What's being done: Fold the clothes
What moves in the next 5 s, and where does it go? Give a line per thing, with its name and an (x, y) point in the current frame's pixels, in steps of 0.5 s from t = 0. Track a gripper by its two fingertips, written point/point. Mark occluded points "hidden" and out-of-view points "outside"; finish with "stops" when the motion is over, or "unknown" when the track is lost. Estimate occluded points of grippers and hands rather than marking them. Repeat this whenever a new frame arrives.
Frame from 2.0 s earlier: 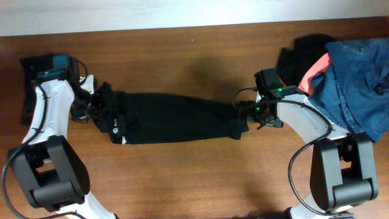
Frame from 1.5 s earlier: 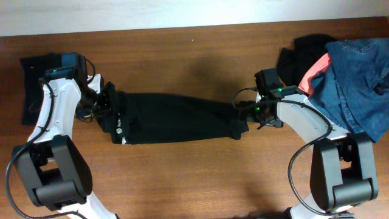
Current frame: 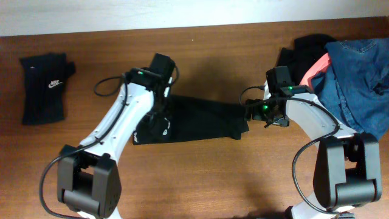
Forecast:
black polo shirt with white logo: (190, 119) (195, 118) (201, 117) (206, 116) (211, 116) (216, 116) stops
robot's left gripper: (160, 112)/(161, 112) (183, 111)/(184, 112) (203, 106)/(204, 107) (222, 107)/(223, 107) (230, 112)/(251, 118) (221, 106)/(248, 115) (181, 101)/(193, 101) (175, 101)/(175, 101) (179, 101)/(180, 101) stops
robot's right gripper: (247, 116)/(272, 120) (247, 116)/(272, 120) (258, 113)/(283, 121) (263, 113)/(287, 122) (263, 113)/(287, 122) (263, 113)/(286, 121) (265, 99)/(287, 102) (236, 118)/(246, 117) (234, 121)/(245, 121) (229, 125)/(238, 124) (240, 129)/(240, 129)

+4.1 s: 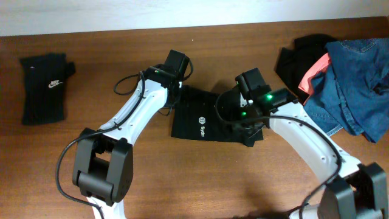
robot's left gripper: (179, 101)/(180, 101) (179, 101)/(180, 101) (179, 102)/(179, 102) (178, 106)/(178, 106) (177, 106)/(178, 106) (172, 107)/(183, 107) (163, 108)/(191, 108) stops
robot's right gripper: (234, 122)/(245, 122) (233, 125)/(236, 125) (243, 131)/(243, 131) (251, 136)/(251, 136) (256, 135)/(257, 135) (243, 118)/(267, 124) (242, 120)/(257, 123) (241, 118)/(254, 122) (249, 123)/(253, 124) (255, 133)/(255, 133) (252, 148)/(258, 150)

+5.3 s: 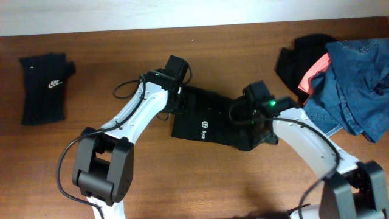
robot's right gripper: (241, 132)/(264, 137) (238, 102)/(258, 105) (236, 104)/(247, 105) (234, 100)/(244, 101) (241, 101)/(241, 101) (253, 103)/(253, 103) (258, 104)/(258, 104) (250, 91)/(250, 91) (230, 102)/(230, 102) (238, 108)/(238, 108) (246, 107)/(246, 107)

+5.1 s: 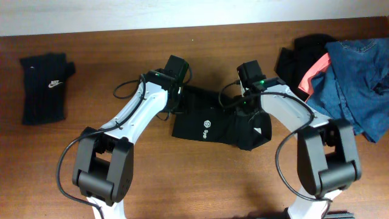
black polo shirt with white logo: (221, 119) (221, 119) (221, 119) (220, 119) (220, 119) (221, 119) (224, 118) (227, 117) stops
robot's left gripper: (163, 108)/(191, 108) (163, 108)/(191, 108) (163, 108)/(191, 108) (163, 108)/(191, 108) (164, 109)/(192, 109) (177, 113)/(205, 114) (176, 112)/(204, 115) (169, 108)/(197, 112) (167, 108)/(195, 112) (167, 108)/(195, 112) (167, 98)/(197, 101)
robot's right gripper: (248, 109)/(248, 109) (256, 88)/(256, 88) (237, 120)/(237, 120) (229, 134)/(229, 134) (232, 107)/(232, 107) (238, 115)/(238, 115) (250, 116)/(250, 116) (243, 98)/(243, 98) (227, 113)/(227, 113) (225, 123)/(230, 123) (231, 88)/(260, 89)

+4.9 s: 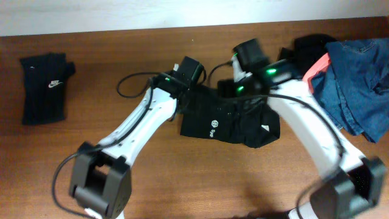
robot's left gripper: (166, 101)/(195, 105) (174, 99)/(204, 102) (204, 101)/(233, 110) (243, 121)/(251, 128) (247, 116)/(247, 116) (231, 106)/(231, 106) (210, 96)/(210, 96) (192, 91)/(192, 91) (195, 88)/(195, 88) (201, 94)/(201, 94) (198, 107)/(198, 107)
robot's right gripper: (220, 96)/(246, 95) (312, 92)/(342, 108) (353, 103)/(381, 126) stops

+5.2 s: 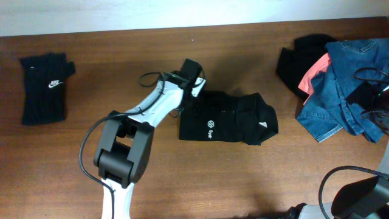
black polo shirt with white logo: (227, 117) (204, 114) (194, 114) (194, 114) (196, 121) (199, 133) stops
robot's left gripper: (193, 109)/(193, 109) (162, 108)/(162, 108) (130, 102)/(130, 102) (151, 98)/(151, 98) (163, 118)/(163, 118) (177, 161)/(177, 161) (188, 139)/(190, 139) (159, 102)/(183, 110) (173, 121)/(191, 132) (182, 122)/(198, 133) (188, 122)/(203, 132)

